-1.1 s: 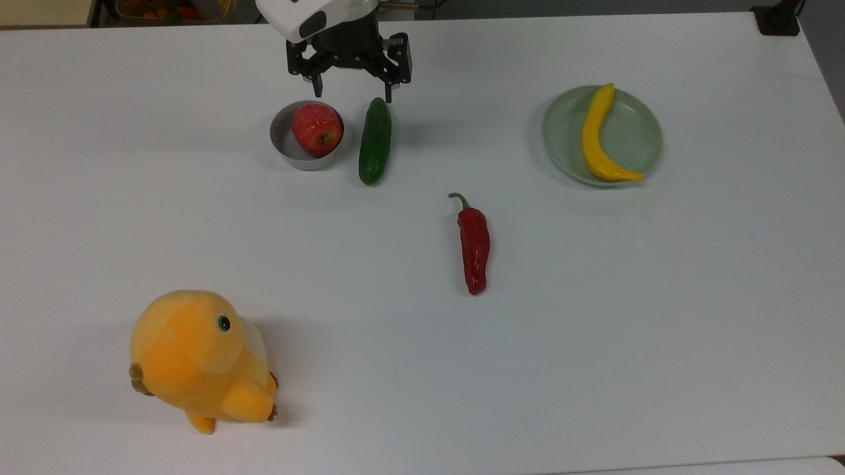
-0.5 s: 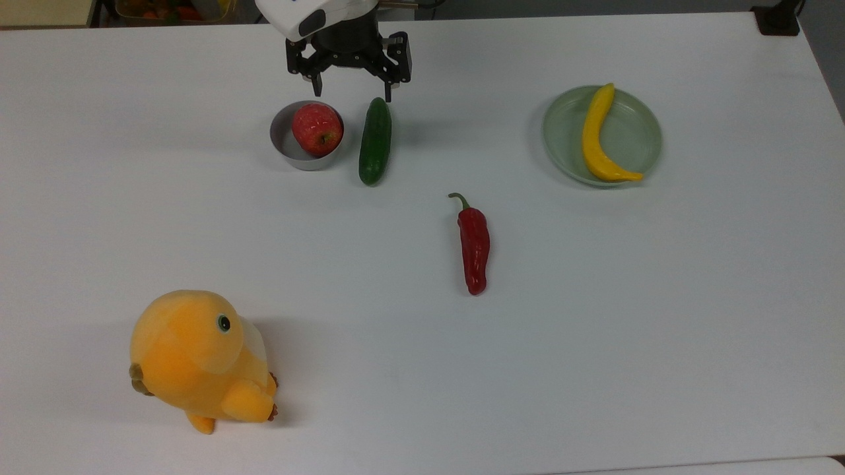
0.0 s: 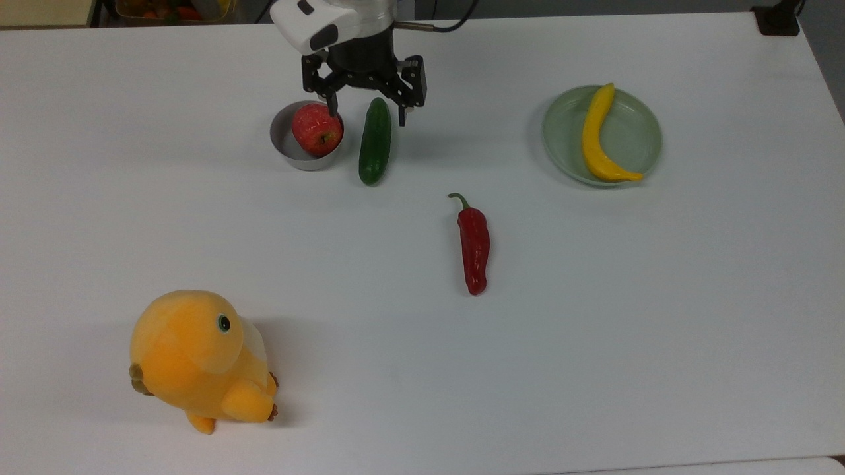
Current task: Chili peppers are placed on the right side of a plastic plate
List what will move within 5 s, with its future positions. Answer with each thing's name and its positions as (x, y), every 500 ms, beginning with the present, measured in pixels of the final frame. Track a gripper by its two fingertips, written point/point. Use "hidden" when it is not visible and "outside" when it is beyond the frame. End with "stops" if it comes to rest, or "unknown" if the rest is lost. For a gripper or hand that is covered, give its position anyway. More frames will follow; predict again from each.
red chili pepper: (473, 245) (473, 245) (473, 245) (473, 245) (473, 246) (473, 243) (474, 212) (496, 163) (520, 137) (523, 136) (518, 142)
gripper: (335, 112)/(399, 121) (345, 156)/(409, 167) (409, 209)/(471, 220) (441, 227)/(499, 239) (452, 248)/(501, 257) (462, 255)/(484, 260) (460, 217)/(484, 221) (481, 169)/(504, 172) (512, 148)/(533, 149) (508, 143)/(545, 144) (501, 139)/(554, 141)

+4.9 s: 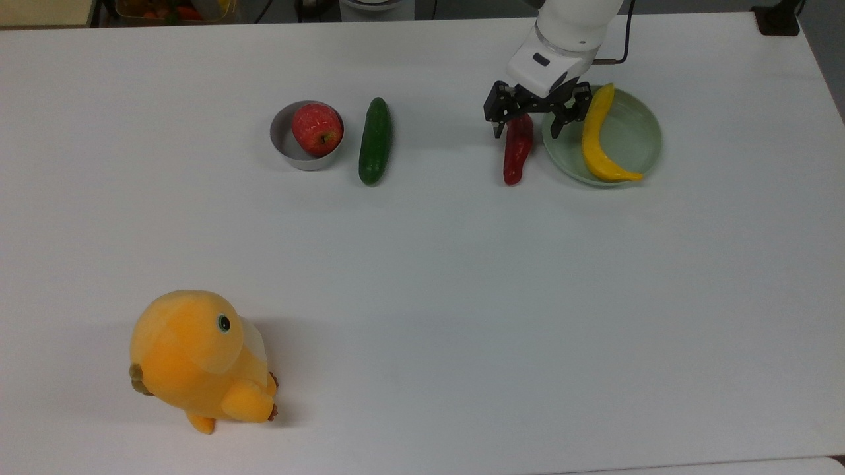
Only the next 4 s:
gripper: (502, 140)/(554, 141) (481, 123)/(539, 129) (409, 108)/(469, 123) (360, 106)/(419, 126) (359, 106)/(415, 127) (361, 109)/(418, 128) (360, 112)/(421, 121) (358, 112)/(420, 111) (358, 107)/(420, 105)

